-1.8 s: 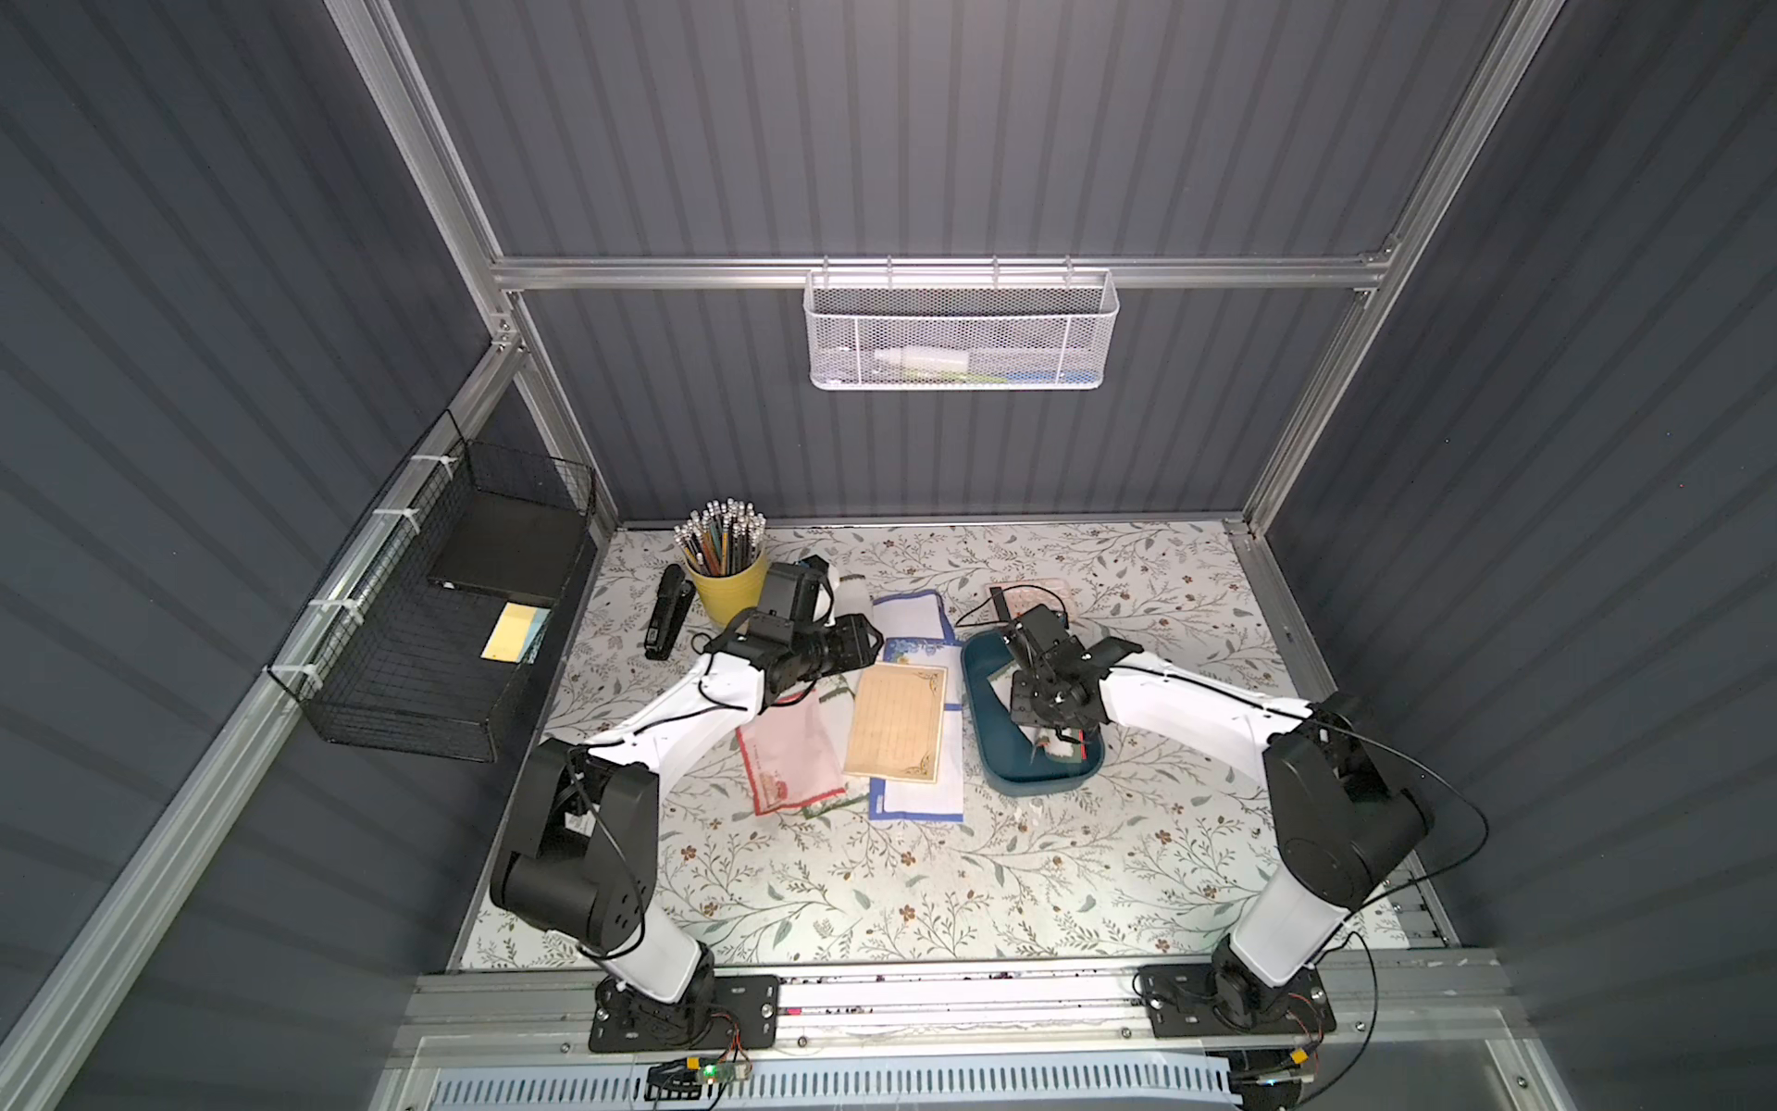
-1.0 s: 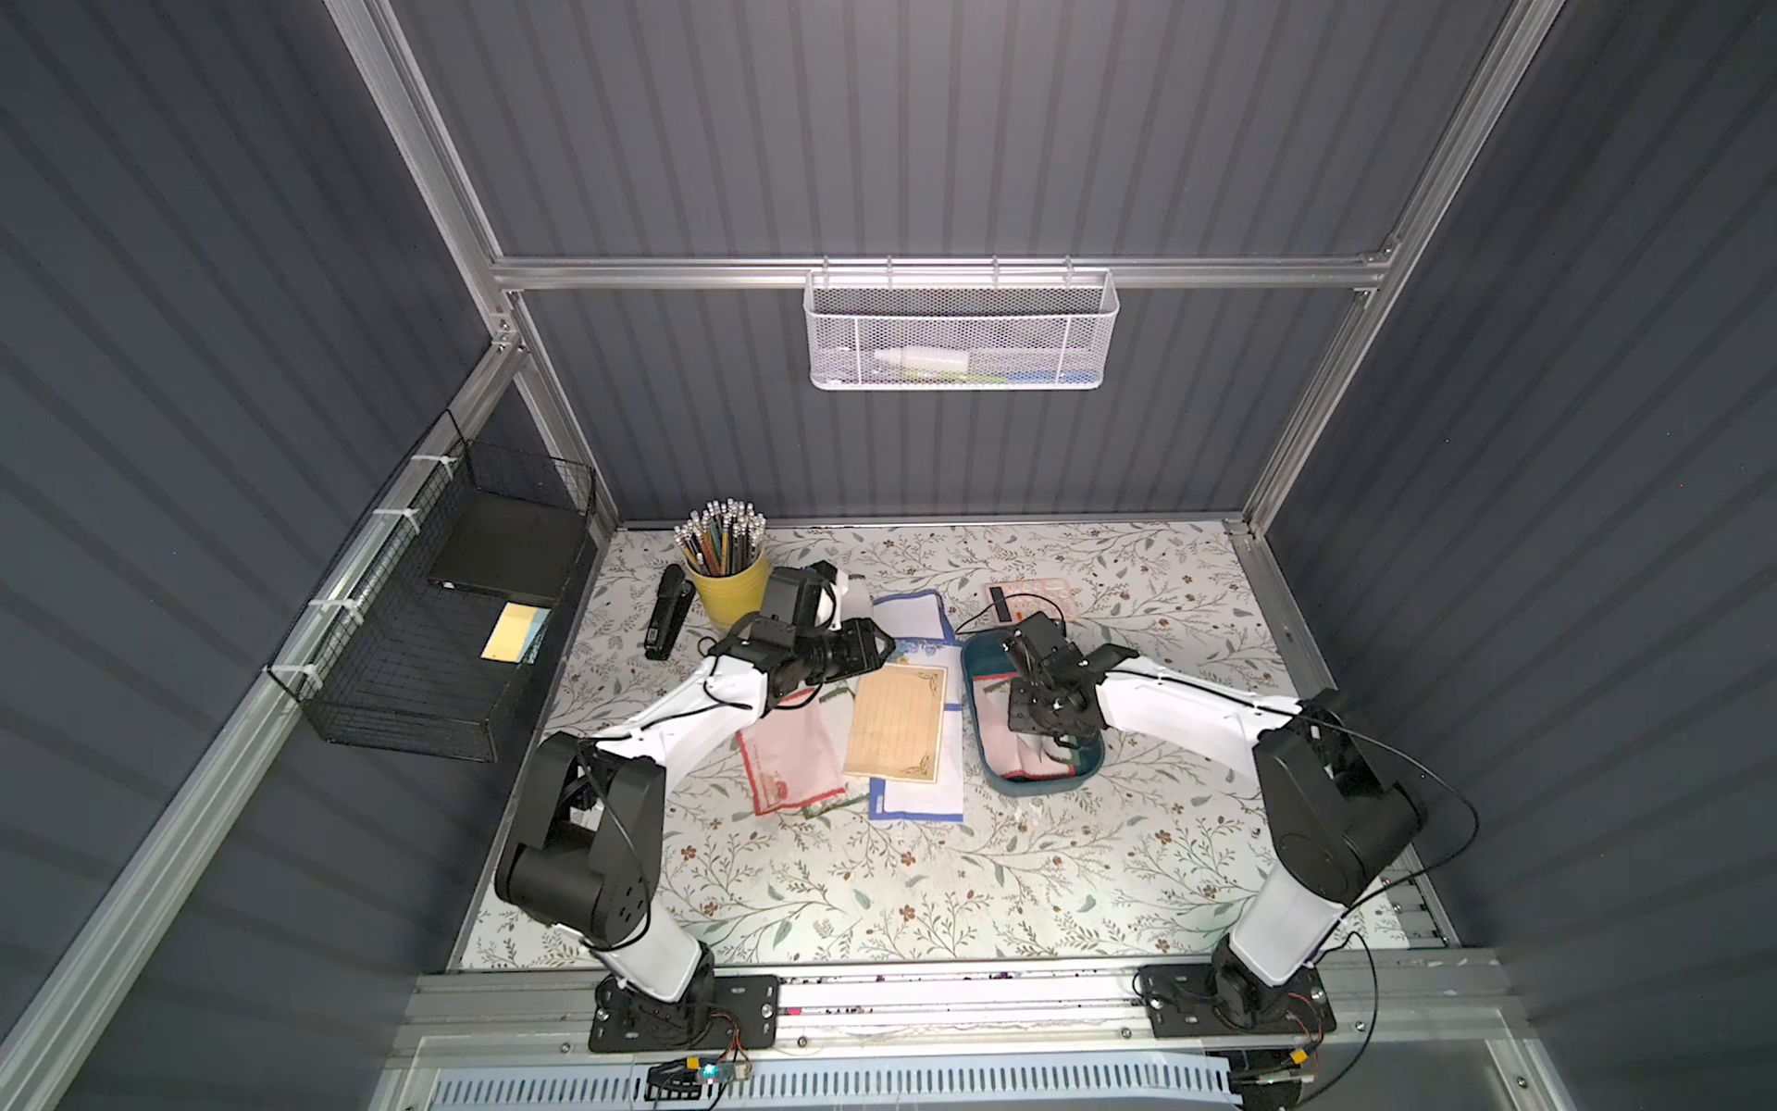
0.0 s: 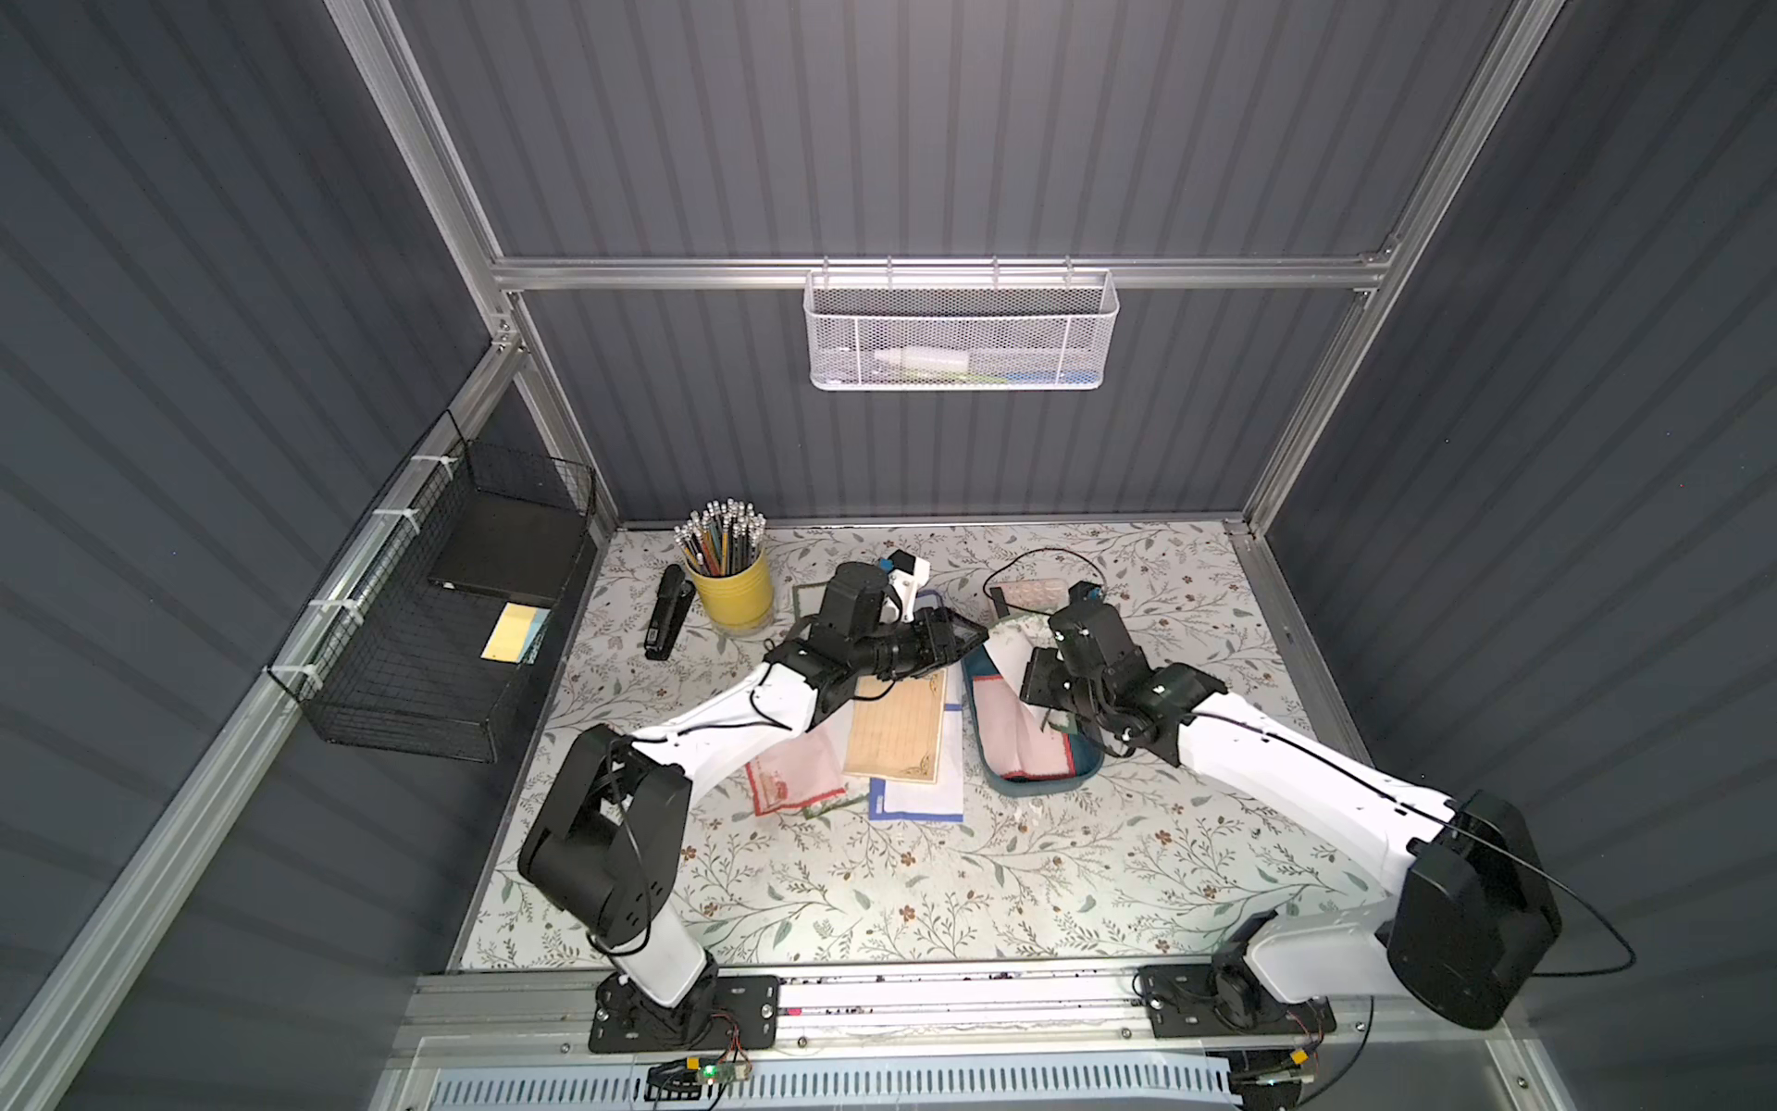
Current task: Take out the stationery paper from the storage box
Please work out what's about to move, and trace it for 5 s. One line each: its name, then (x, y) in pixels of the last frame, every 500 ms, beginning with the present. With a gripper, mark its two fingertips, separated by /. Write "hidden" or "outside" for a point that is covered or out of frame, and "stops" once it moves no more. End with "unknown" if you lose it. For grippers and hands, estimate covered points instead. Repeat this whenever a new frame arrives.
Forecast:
green-bordered white paper: (1027, 661) (1022, 658) (1016, 657) (1014, 648) (983, 616) (927, 605) (914, 678) (922, 722) stops
robot's left gripper: (964, 642)/(984, 632) (974, 651)/(994, 641) (991, 649)/(992, 648) (992, 642)/(992, 642) (971, 588)/(971, 588) (888, 589)/(889, 589) (803, 591)/(803, 591) (806, 598)/(834, 591) (808, 675)/(838, 664) (851, 688)/(873, 678) (850, 708)/(875, 696)
robot's right gripper: (1033, 669)/(1034, 669) (1023, 664)/(1024, 664) (1017, 666)/(1017, 666) (1011, 666)/(1033, 670) (1025, 672)/(1049, 677) (1038, 663)/(1074, 672) (1035, 666)/(1071, 675) (1032, 672)/(1068, 680) (1019, 690)/(1055, 697) stops

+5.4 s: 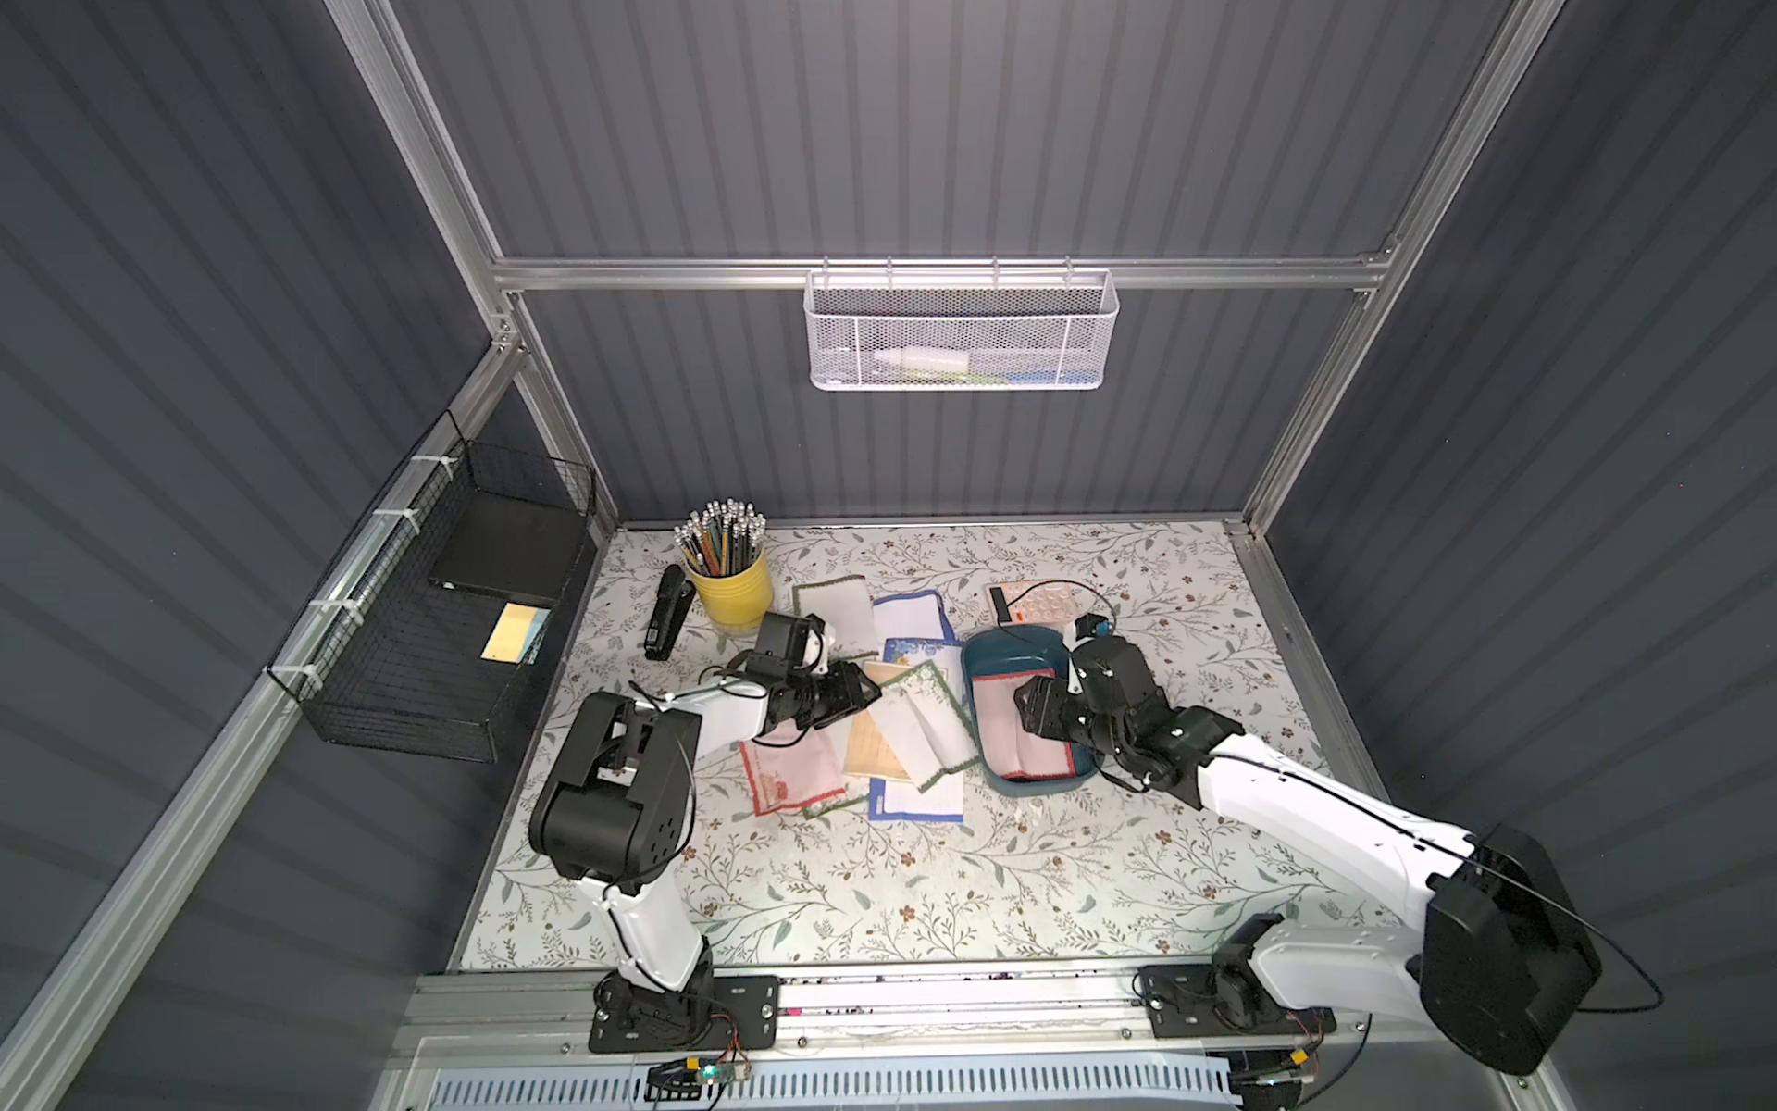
green-bordered white paper: (922, 722) (922, 722) (922, 706) (922, 689) (898, 681) (868, 676) (850, 672) stops
red-bordered pink paper: (1022, 725) (1022, 725) (1022, 725) (1022, 725) (1022, 725) (1022, 725) (1022, 725) (1024, 725) (1025, 723) (1029, 709) (1025, 662)
robot's left gripper: (857, 704)/(881, 692) (864, 705)/(884, 695) (879, 700)/(886, 697) (887, 680)/(887, 680) (849, 616)/(849, 616) (799, 635)/(810, 632) (741, 617)/(772, 608) (704, 604)/(742, 590) (704, 609)/(741, 595) (728, 614)/(763, 601) (856, 630)/(883, 620)
robot's right gripper: (1016, 694)/(1052, 701) (1016, 694)/(1052, 701) (1016, 694)/(1052, 702) (1016, 698)/(1053, 705) (1017, 700)/(1053, 707) (1017, 701)/(1053, 708) (1017, 706)/(1061, 714) (996, 712)/(1039, 714) (1016, 727)/(1024, 727) (1026, 721)/(1027, 721) (1030, 659)/(1031, 659)

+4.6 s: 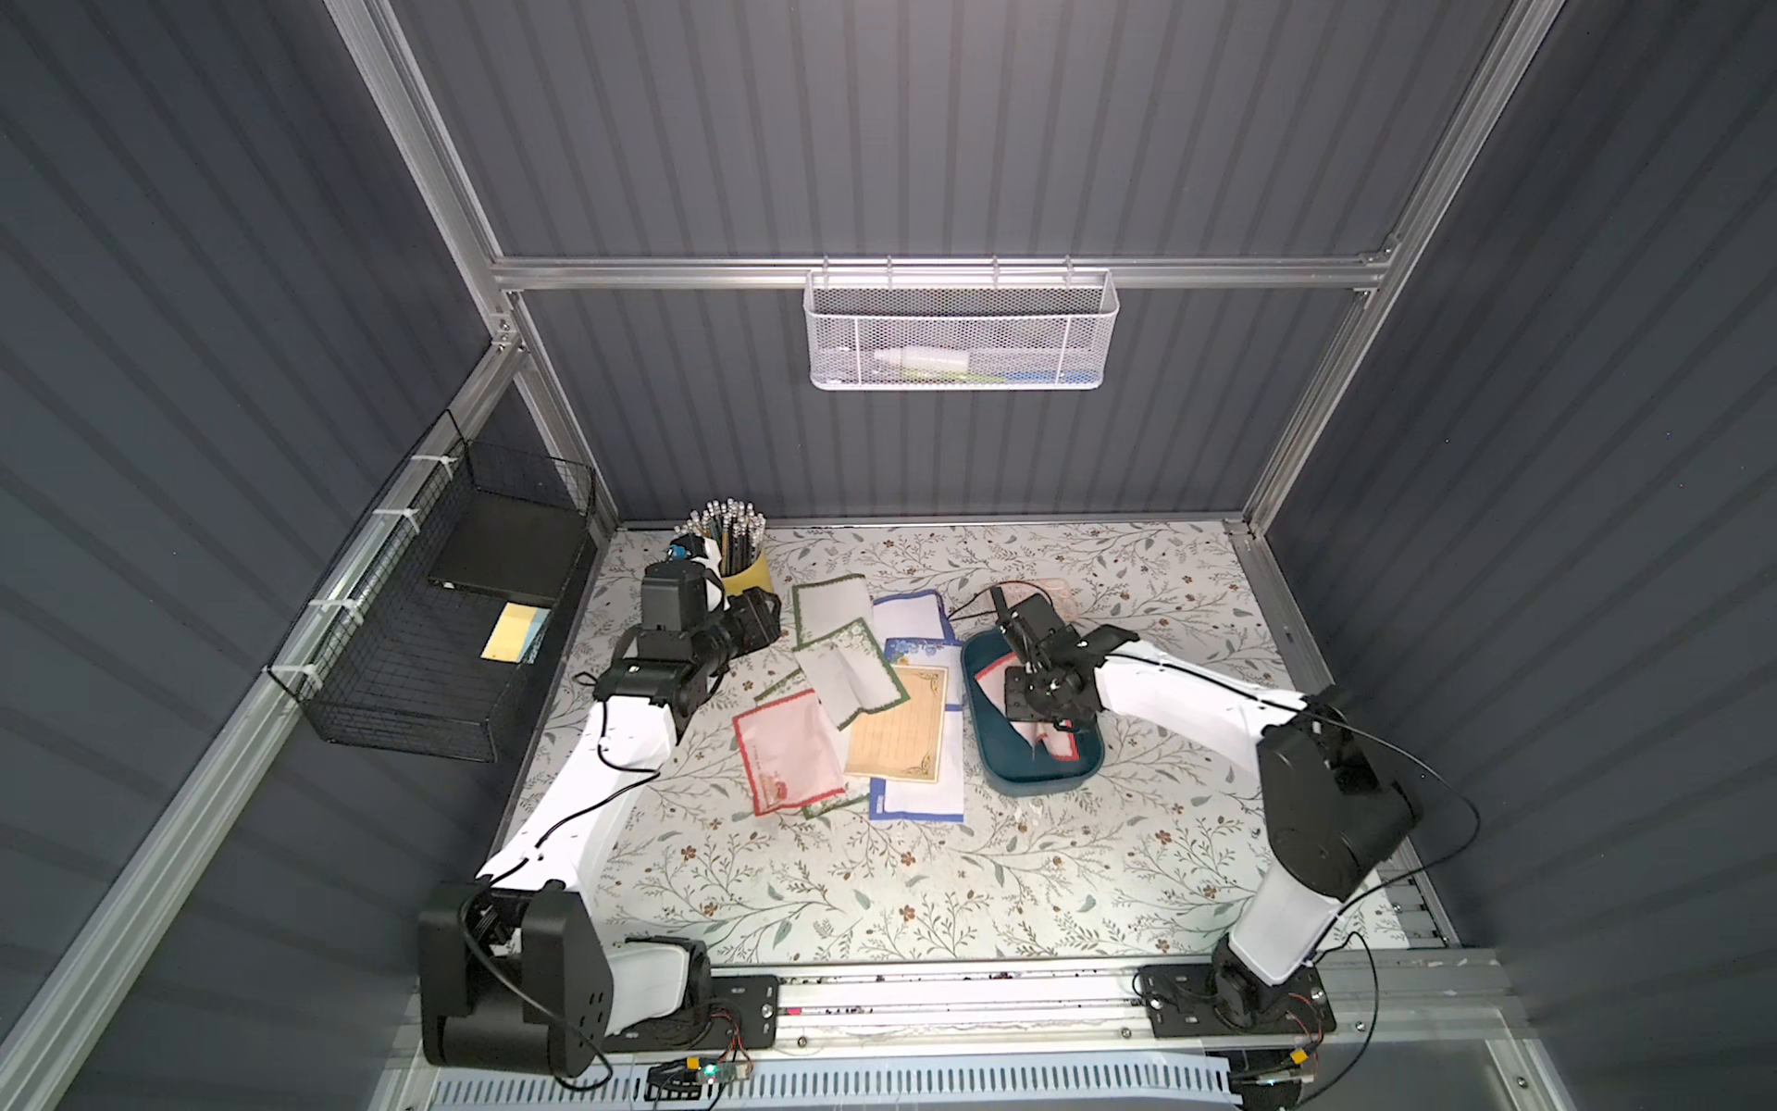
red-bordered pink paper: (1030, 705) (1021, 656) (1002, 645) (994, 647) (984, 643) (931, 656) (864, 721) (858, 786) (836, 786) (827, 800) (829, 800)
robot's left gripper: (747, 613)/(780, 601) (867, 630)/(893, 620) (935, 650)/(960, 643) (956, 644)/(973, 639) (970, 635)/(970, 635) (914, 628)/(914, 628) (844, 737)/(844, 736) (833, 774)/(834, 774) (798, 775)/(813, 764) (739, 772)/(792, 737) (652, 586)/(727, 551)
robot's right gripper: (1029, 704)/(1030, 704) (1027, 655)/(1028, 655) (1001, 649)/(1002, 649) (990, 654)/(991, 654) (981, 653)/(1001, 656) (998, 660)/(1021, 663) (1003, 662)/(1026, 665) (1002, 671)/(1025, 674) (997, 681)/(1021, 684) (996, 686)/(1019, 689) (1015, 622)/(1080, 632)

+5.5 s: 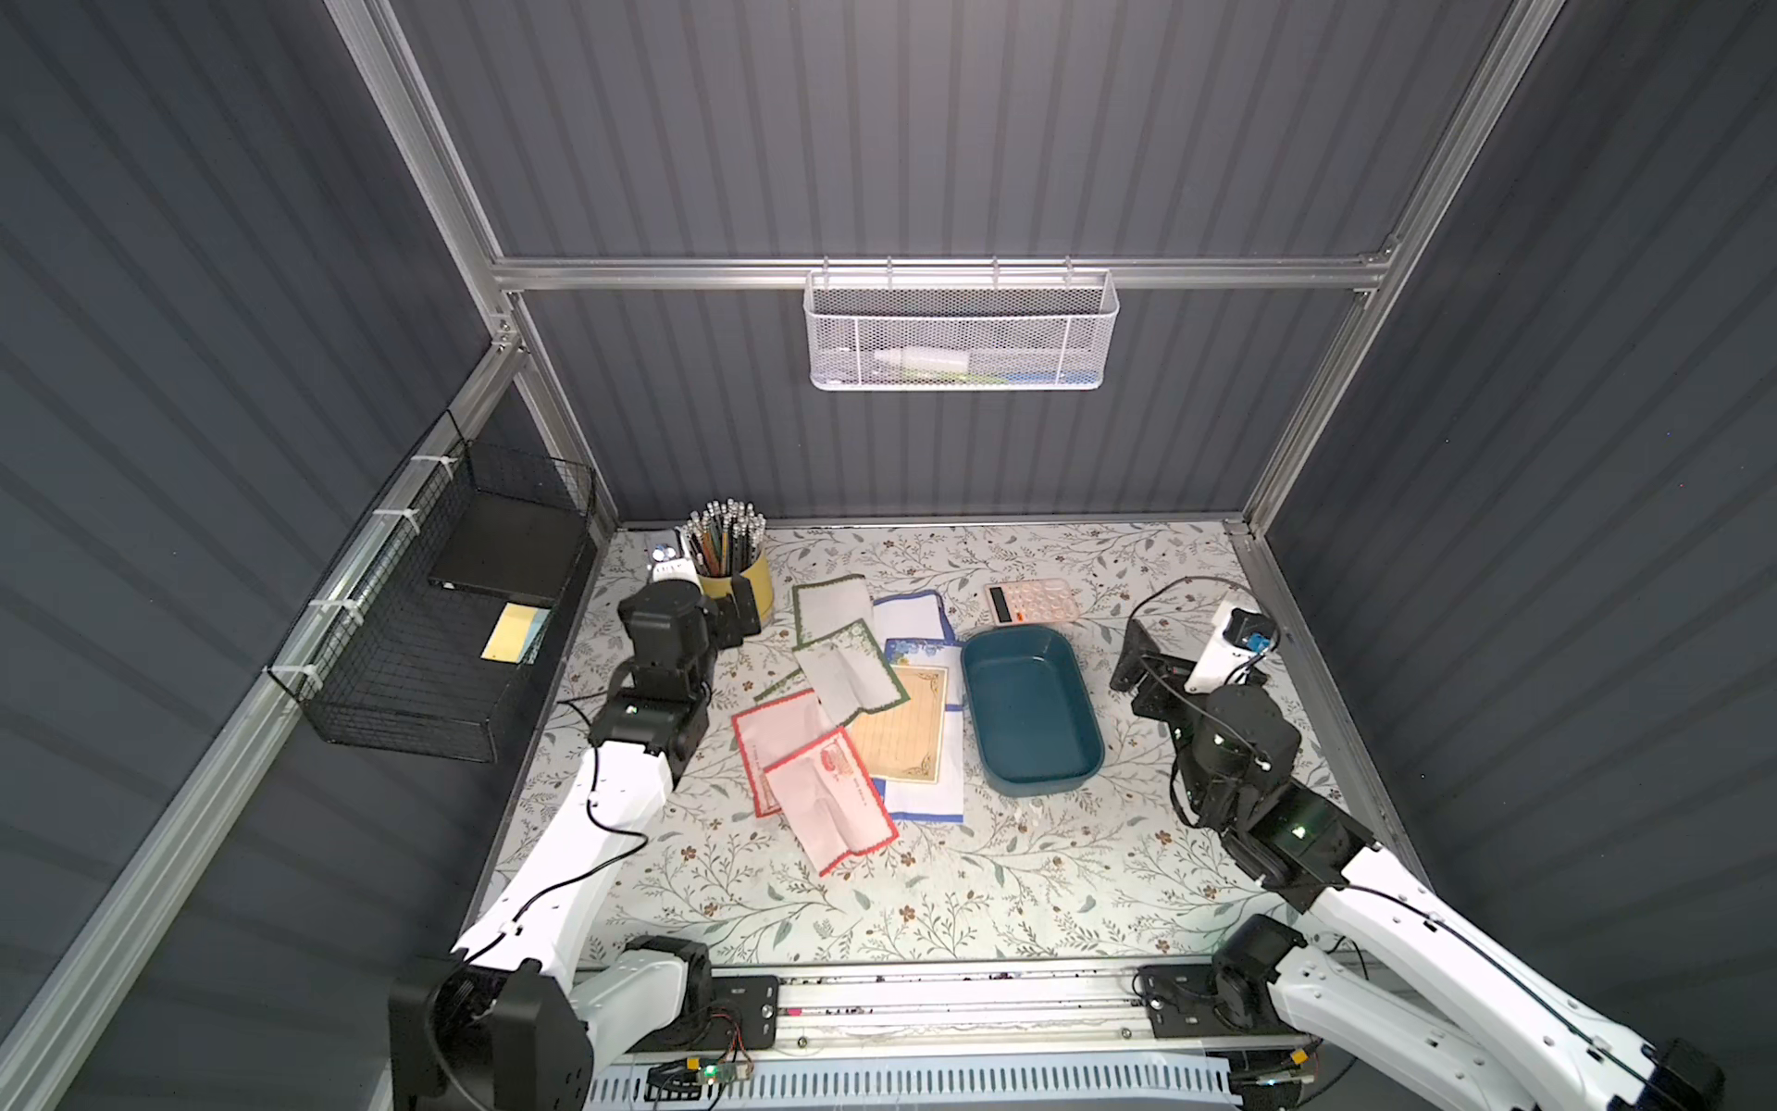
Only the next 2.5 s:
robot's left gripper: (660, 589)/(737, 576) (679, 641)/(752, 635) (689, 654)/(759, 648) (686, 644)/(755, 639) stops
robot's right gripper: (1131, 622)/(1208, 640) (1172, 678)/(1253, 700) (1207, 695)/(1281, 728) (1182, 667)/(1253, 689) (1179, 651)/(1247, 670) (1173, 657)/(1241, 675)

